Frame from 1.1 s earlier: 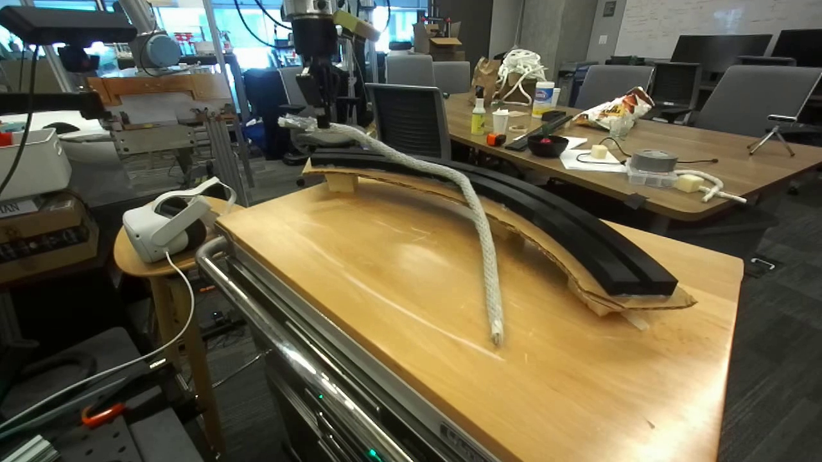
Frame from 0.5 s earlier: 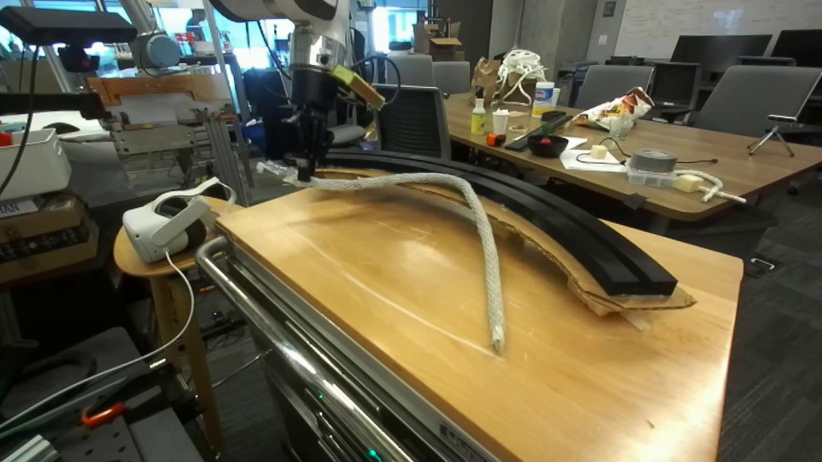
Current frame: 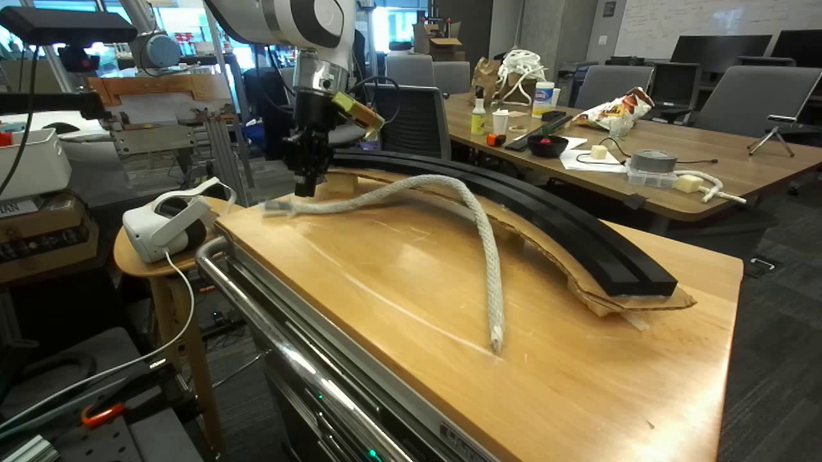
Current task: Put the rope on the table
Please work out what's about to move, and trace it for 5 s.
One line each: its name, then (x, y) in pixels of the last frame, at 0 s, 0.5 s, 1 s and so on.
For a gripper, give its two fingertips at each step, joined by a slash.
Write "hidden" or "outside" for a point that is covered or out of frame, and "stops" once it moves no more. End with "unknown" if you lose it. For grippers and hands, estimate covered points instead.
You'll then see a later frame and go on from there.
white braided rope: (423, 228) (423, 228) (423, 228) (423, 228) (423, 228) (423, 228) (423, 228) (423, 228) (424, 228) (420, 236) (405, 260)
gripper: (308, 197)/(302, 197) (329, 157)/(306, 165) (335, 138)/(300, 151) (377, 155)/(336, 169) (432, 154)/(392, 175) (432, 172)/(416, 180) (446, 171)/(433, 179) (457, 171)/(428, 188) (450, 176)/(441, 181) (437, 188)/(433, 190) (371, 218)/(366, 219)

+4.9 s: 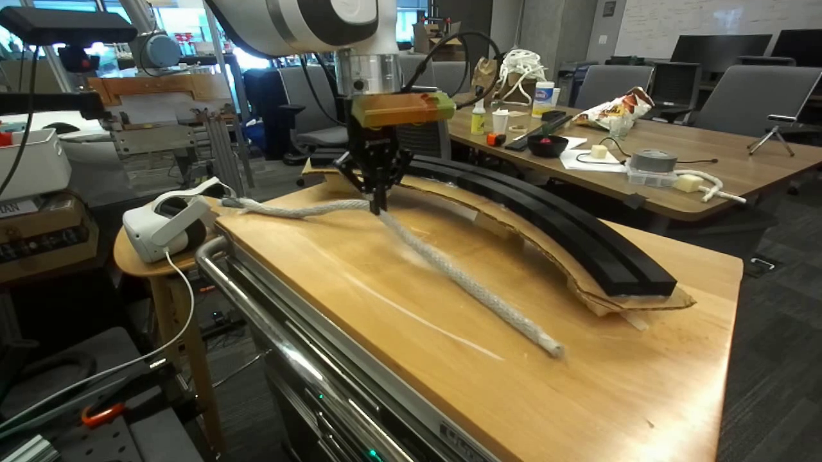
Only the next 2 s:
white braided rope: (405, 258) (411, 270) (430, 278) stops
gripper: (382, 212)/(378, 213) (366, 234)/(361, 234) (394, 219)/(381, 221) (398, 169)/(353, 178) (343, 132)/(272, 130)

